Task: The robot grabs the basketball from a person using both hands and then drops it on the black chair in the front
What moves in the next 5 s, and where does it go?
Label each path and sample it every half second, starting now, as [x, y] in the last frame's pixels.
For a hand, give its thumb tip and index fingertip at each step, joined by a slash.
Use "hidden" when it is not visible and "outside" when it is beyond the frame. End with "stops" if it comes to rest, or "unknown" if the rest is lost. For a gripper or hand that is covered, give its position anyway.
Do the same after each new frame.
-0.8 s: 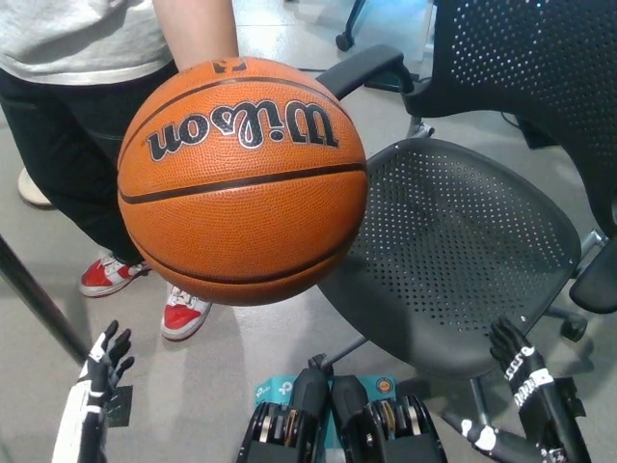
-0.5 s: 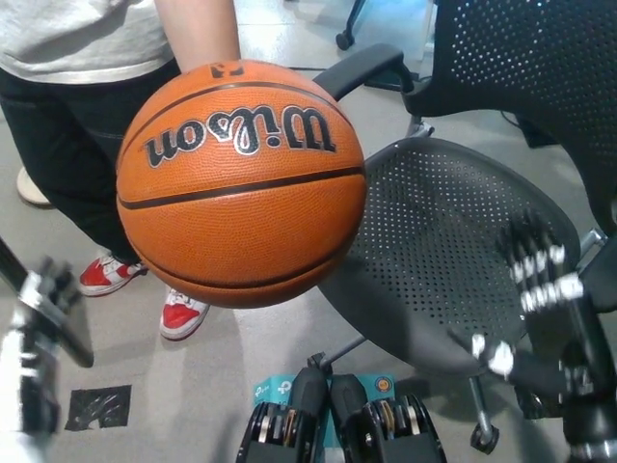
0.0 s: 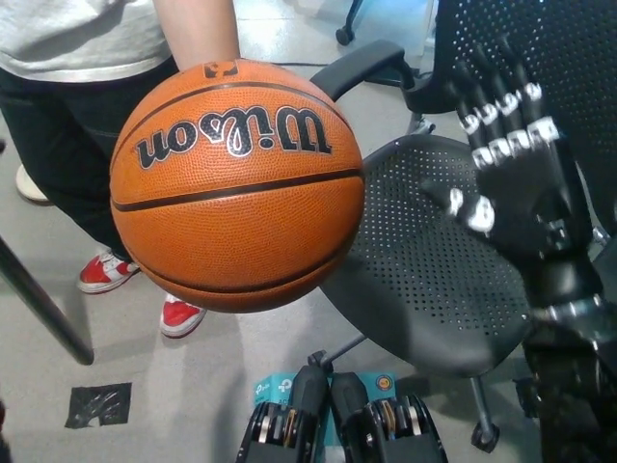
orange basketball: [237, 186] [236, 188] [228, 184] [237, 181] [246, 191] [263, 196] [273, 191] [285, 174] [321, 117] [384, 52] [425, 82]
left robot hand: outside [0, 108]/[11, 32] [22, 114]/[64, 47] [43, 136]/[82, 73] [77, 149]/[104, 86] [164, 151]/[154, 87] [252, 158]/[207, 81] [294, 140]/[238, 54] [334, 66]/[265, 9] [385, 10]/[312, 0] [406, 18]/[352, 13]
right robot hand: [424, 185]/[503, 39] [357, 149]/[403, 46] [348, 145]/[393, 43] [354, 161]/[387, 52] [351, 171]/[374, 83] [349, 170]/[373, 108] [357, 164]/[381, 116] [377, 147]/[401, 108] [428, 76]/[455, 40] [501, 12]/[533, 5] [510, 19]/[566, 3]
person's hand: outside outside outside outside outside outside outside outside [113, 204]/[159, 227] [82, 163]/[95, 183] [81, 124]/[106, 147]

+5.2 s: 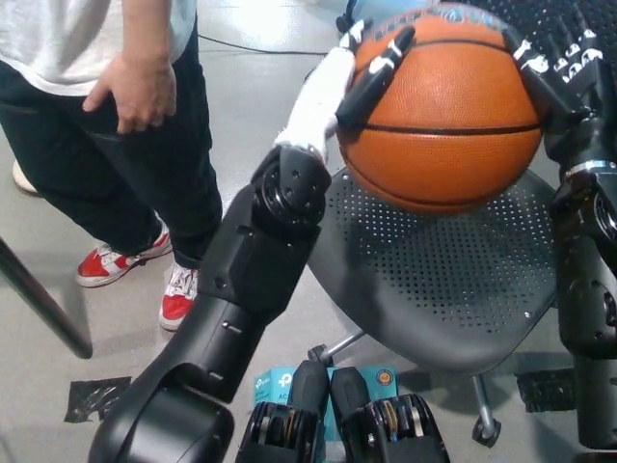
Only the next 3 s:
orange basketball: [441, 108] [427, 263] [361, 277] [218, 346] [148, 356] [165, 401] [39, 455]
left robot hand: [412, 29]/[368, 21] [502, 49]/[470, 45] [510, 33]/[485, 30] [450, 7]/[422, 6] [418, 33]/[393, 0] [248, 229]/[275, 131] [144, 310]/[168, 252]
right robot hand: [506, 30]/[576, 5] [489, 7]/[539, 0] [528, 2]/[559, 0] [545, 1]/[586, 0] [533, 0]/[589, 0] [512, 209]/[592, 96] [438, 346]/[501, 245]
person's hand: [85, 107]/[122, 132] [88, 101]/[121, 123] [78, 108]/[105, 132] [100, 113]/[125, 137] [102, 115]/[125, 139] [105, 119]/[127, 143] [105, 119]/[127, 144]

